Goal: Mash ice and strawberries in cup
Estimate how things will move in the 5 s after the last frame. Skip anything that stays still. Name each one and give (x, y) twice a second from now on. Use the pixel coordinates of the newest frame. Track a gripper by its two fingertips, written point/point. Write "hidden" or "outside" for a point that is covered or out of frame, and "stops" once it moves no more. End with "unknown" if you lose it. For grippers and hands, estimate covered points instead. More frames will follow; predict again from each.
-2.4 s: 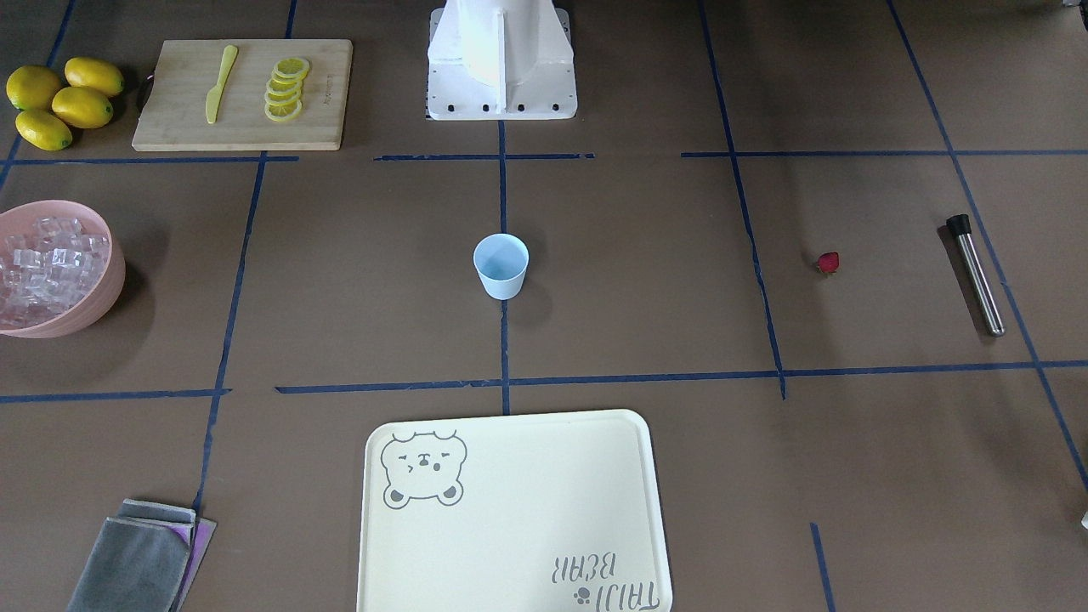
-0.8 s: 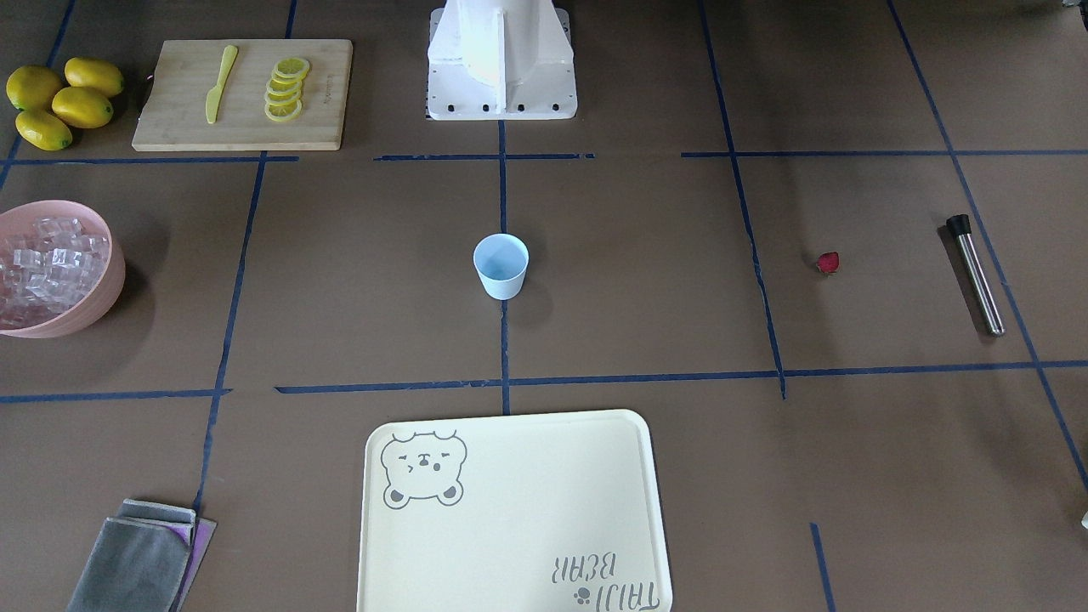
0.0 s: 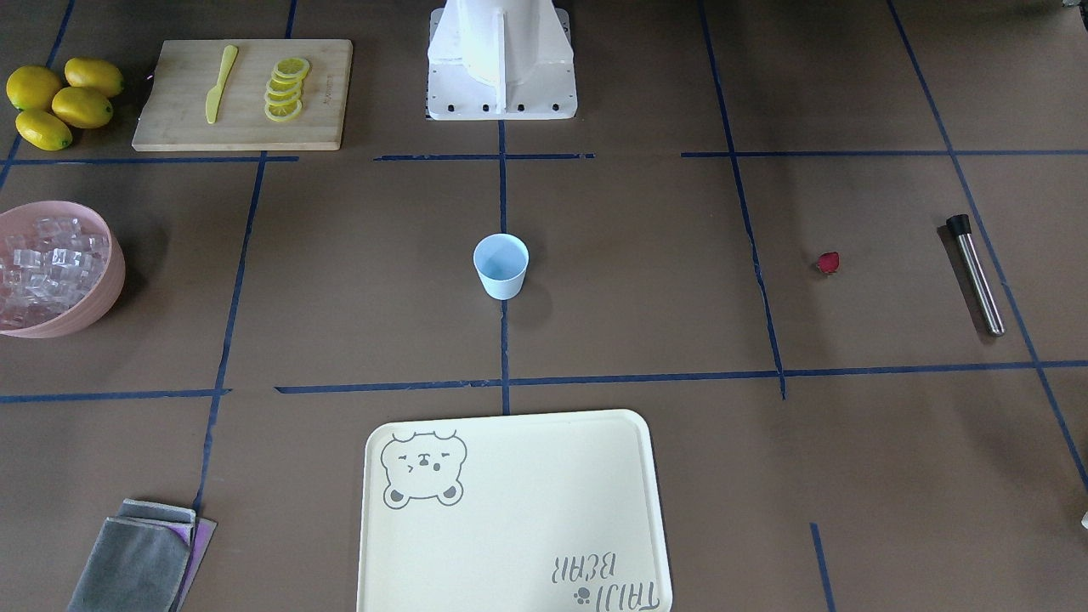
clear ice cube: (27, 260) (27, 260) (27, 260) (27, 260) (27, 260) (27, 260) (25, 258) hidden hidden (105, 238) (192, 242)
robot's right gripper: outside (13, 246)/outside (25, 259)/outside (38, 258)/outside (47, 256)/(2, 266) (47, 256)/(3, 265) (43, 258)/(14, 264) (22, 246)/(5, 250) outside (55, 225)/(35, 229) (297, 244)/(279, 247)

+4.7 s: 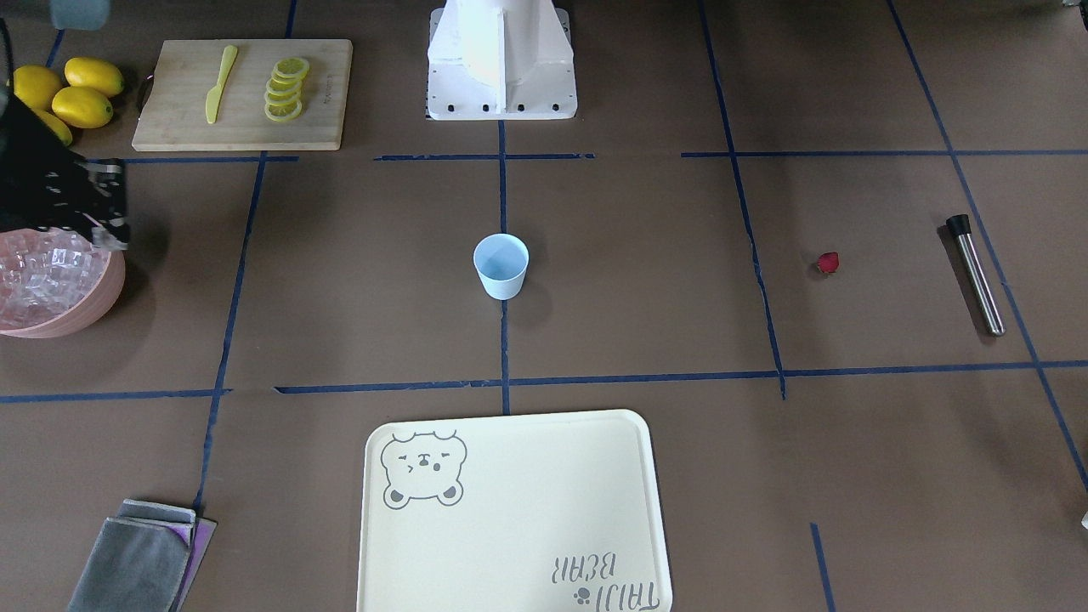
clear ice cube: (105, 238) (232, 243) (359, 249) (486, 254) hidden hidden hidden hidden (501, 277) stops
robot's right gripper: (126, 237)/(106, 241) (366, 240)/(349, 243) (490, 240)/(474, 243) (510, 251)/(495, 254) (511, 253)/(495, 255) (524, 249)/(480, 256) (530, 245)/(474, 256) (540, 241)/(476, 252) (425, 209)/(347, 215) (190, 193)/(106, 202) (89, 198)/(13, 205)

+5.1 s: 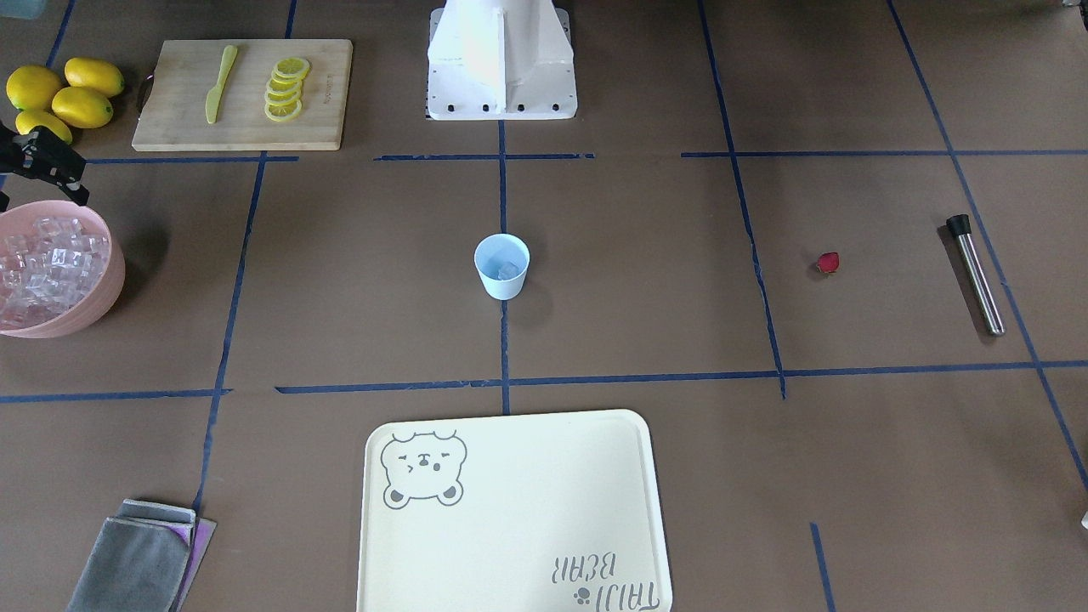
clear ice cube: (65, 260) (65, 260) (65, 260) (65, 260) (65, 260) (65, 261) (64, 261) (58, 246) (54, 236) hidden hidden
robot's right gripper: (84, 204)/(10, 210) (77, 235)/(7, 234) (97, 246)/(29, 245) (98, 250)/(30, 248) (98, 258)/(35, 256) (96, 263)/(43, 261) (81, 265)/(64, 265) (54, 252)/(36, 252) (147, 240)/(128, 240) (380, 256)/(362, 256) (505, 267)/(489, 267)

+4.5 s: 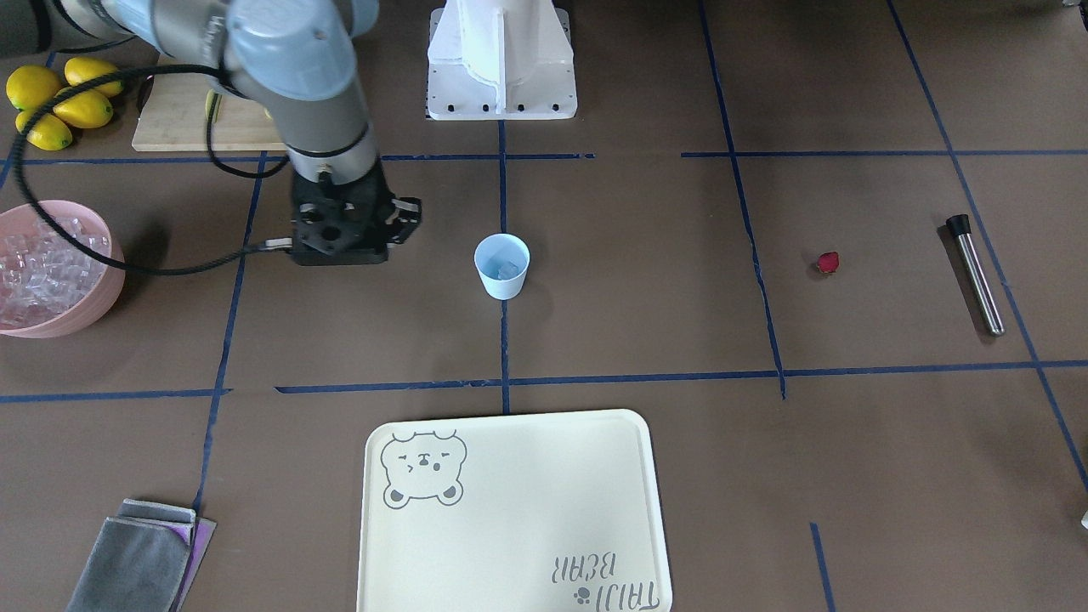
robot's right gripper: (386, 257)/(368, 257) (507, 266)/(491, 267) (510, 260)/(495, 260) (512, 257)/(497, 256) (515, 256)/(495, 256) (526, 254)/(486, 254) (527, 253)/(488, 253) (544, 243)/(481, 244) (487, 229)/(412, 231) (209, 214)/(123, 221) (54, 218)/outside

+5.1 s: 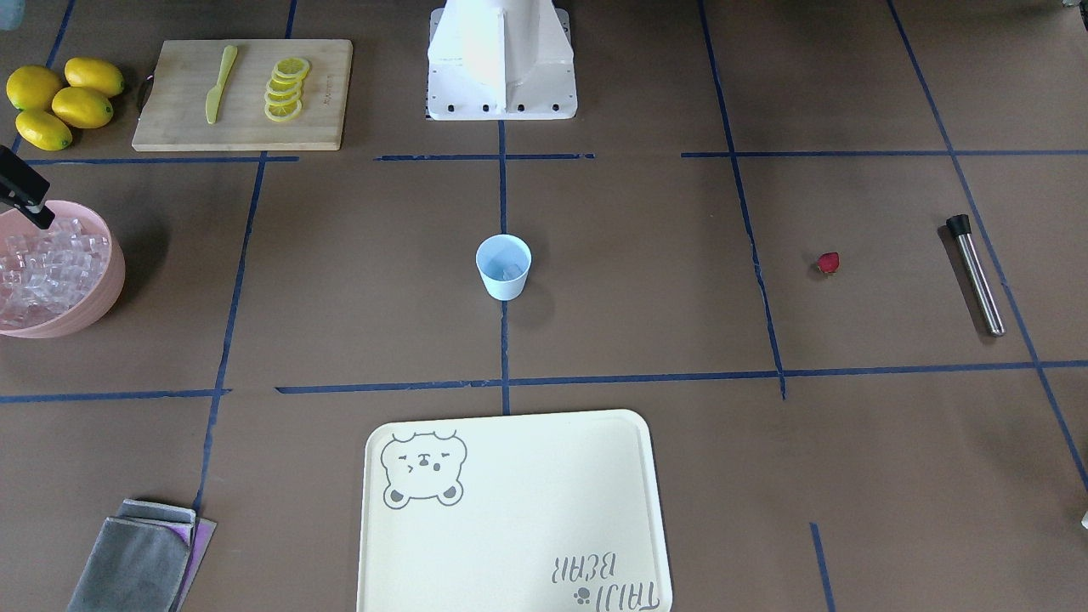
clear ice cube: (37, 284) (37, 284) (37, 284) (37, 284) (37, 284) (37, 284) (37, 284) (33, 285) (31, 279) (162, 263) (293, 246)
robot's right gripper: (48, 226)/outside (48, 272)/outside (79, 278)/(9, 275) (77, 280)/(8, 279) (76, 281)/(13, 281) (73, 285)/(21, 285) (70, 287)/(21, 286) (64, 288)/(27, 288) (31, 277)/(14, 276) (75, 245)/(56, 245) (272, 231)/(254, 233)

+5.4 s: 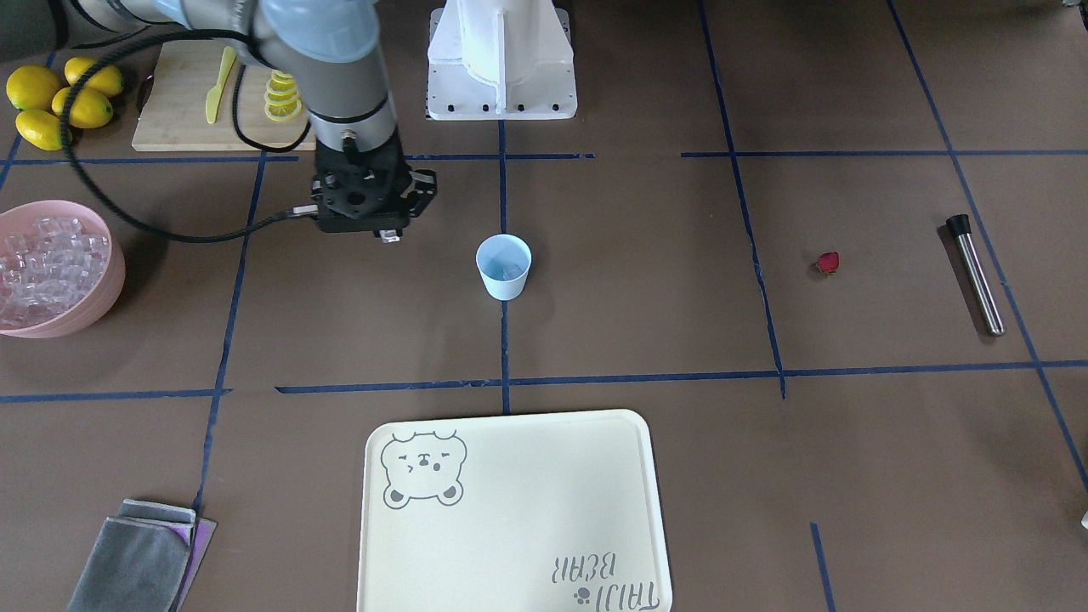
clear ice cube: (389, 235) (446, 244) (502, 254) hidden hidden hidden (503, 272) stops
robot's left gripper: outside outside outside outside outside outside outside outside/(1063, 166) (973, 202)/(911, 201) (903, 259)/(850, 259) (868, 263)/(816, 264)
robot's right gripper: (397, 232)/(380, 233) (507, 252)/(491, 252) (526, 256)/(511, 255) (518, 258)/(502, 257) (514, 258)/(499, 257) (523, 256)/(491, 256) (540, 250)/(476, 249) (489, 247)/(419, 248) (327, 271)/(247, 277) (93, 291)/(2, 303) outside

